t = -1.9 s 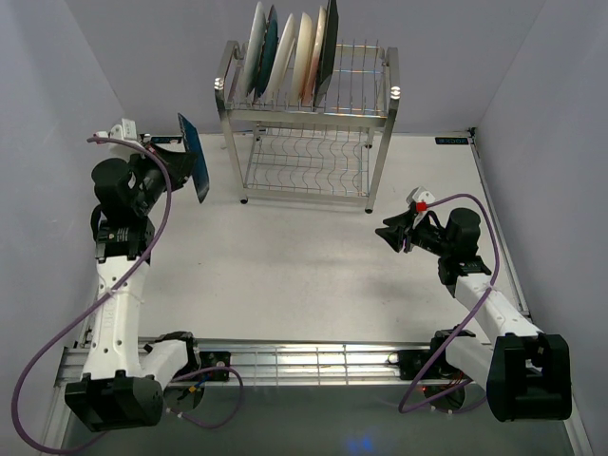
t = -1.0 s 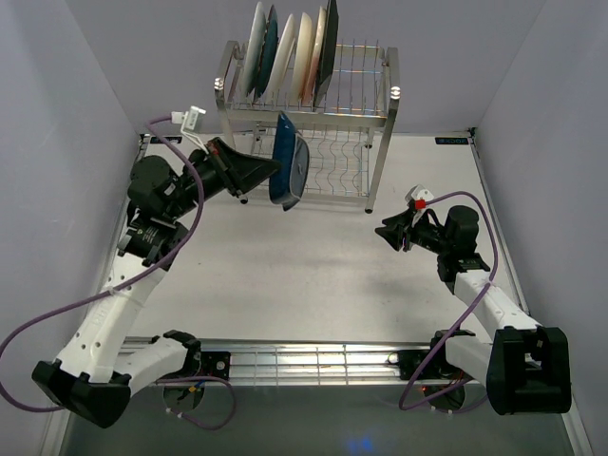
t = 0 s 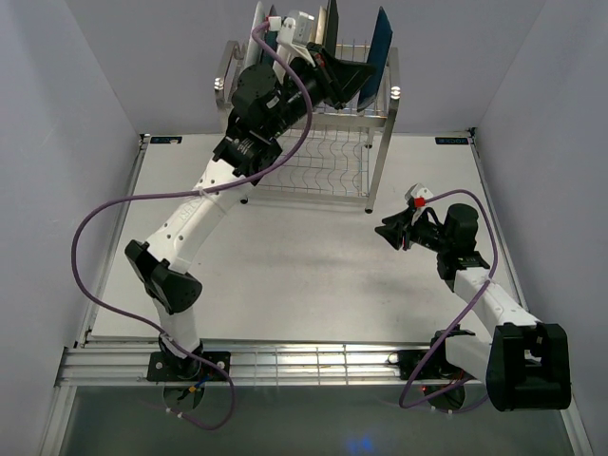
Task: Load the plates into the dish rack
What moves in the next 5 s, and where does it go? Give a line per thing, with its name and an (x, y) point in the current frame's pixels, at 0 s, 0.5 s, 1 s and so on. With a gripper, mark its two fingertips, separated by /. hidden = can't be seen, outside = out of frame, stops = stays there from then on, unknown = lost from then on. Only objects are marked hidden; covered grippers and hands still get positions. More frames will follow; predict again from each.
dark blue leaf-shaped plate: (375, 58) (360, 52) (345, 46) (336, 45) (337, 47) (345, 52) (342, 54) stops
robot's left gripper: (373, 65)/(373, 65) (345, 38)/(345, 38) (334, 43)/(334, 43) (333, 45)/(333, 45) (335, 51)/(335, 51) (344, 56)/(344, 56) (340, 57)/(340, 57) (335, 48)/(335, 48) (335, 50)/(335, 50) (333, 52)/(333, 52) (334, 55)/(334, 55)

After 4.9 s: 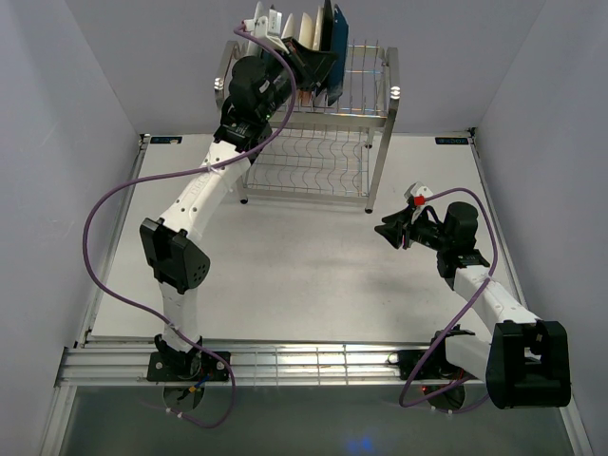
dark blue leaf-shaped plate: (337, 54) (353, 59) (362, 64) stops
robot's left gripper: (334, 55)/(334, 55) (329, 54)/(333, 53) (324, 52)/(330, 50) (330, 54)/(347, 55) (368, 71)/(391, 81) (368, 66)/(392, 79) (364, 64)/(381, 73) (351, 73)/(373, 80) (290, 113)/(314, 120) (293, 158)/(318, 164) (296, 172)/(320, 176)
robot's right gripper: (375, 227)/(382, 219) (375, 226)/(382, 218) (376, 224)/(383, 216) (389, 198)/(399, 187) (398, 186)/(410, 176) (398, 189)/(410, 179) (405, 187)/(418, 177) (432, 101)/(468, 79) (409, 66)/(434, 63) (396, 57)/(410, 64) (384, 53)/(400, 57)

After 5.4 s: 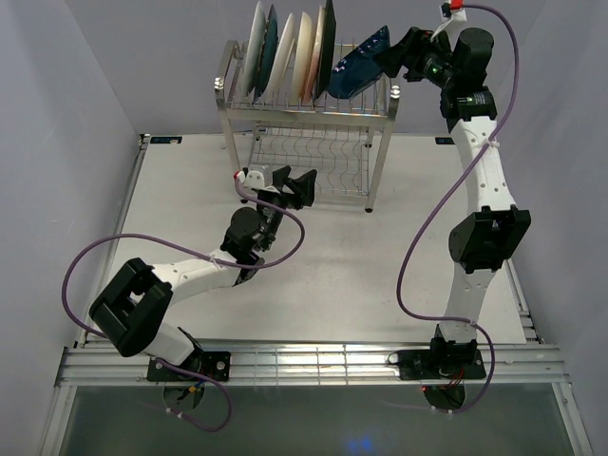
dark blue leaf-shaped plate: (361, 66) (361, 66) (361, 66) (360, 66) (359, 66) (357, 65) (345, 58) (338, 56) stops
robot's left gripper: (290, 167)/(315, 170) (290, 171)/(314, 174) (293, 174)/(316, 177) (292, 173)/(316, 177) (293, 174)/(316, 177) (292, 175)/(315, 178) (292, 175)/(315, 178) (293, 175)/(315, 178) (293, 176)/(315, 179) (292, 178)/(315, 181) (281, 186)/(304, 190)
robot's right gripper: (373, 57)/(394, 57) (371, 57)/(398, 51) (371, 53)/(399, 46) (364, 58)/(391, 52) (364, 59)/(388, 54) (363, 57)/(384, 52) (349, 55)/(369, 48) (315, 88)/(330, 80) (319, 88)/(335, 79) (339, 76)/(360, 63) (365, 130)/(393, 112)

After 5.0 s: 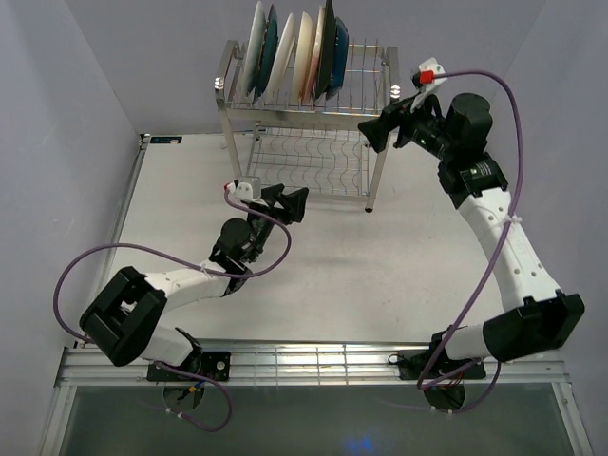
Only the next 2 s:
robot's left gripper: (283, 184)/(306, 188) (256, 202)/(281, 207) (241, 235)/(265, 239) (237, 241)/(259, 243) (238, 242)/(260, 244)
robot's right gripper: (360, 123)/(387, 106) (383, 184)/(413, 163) (386, 222)/(415, 208) (387, 239)/(415, 227) (388, 239)/(416, 227)

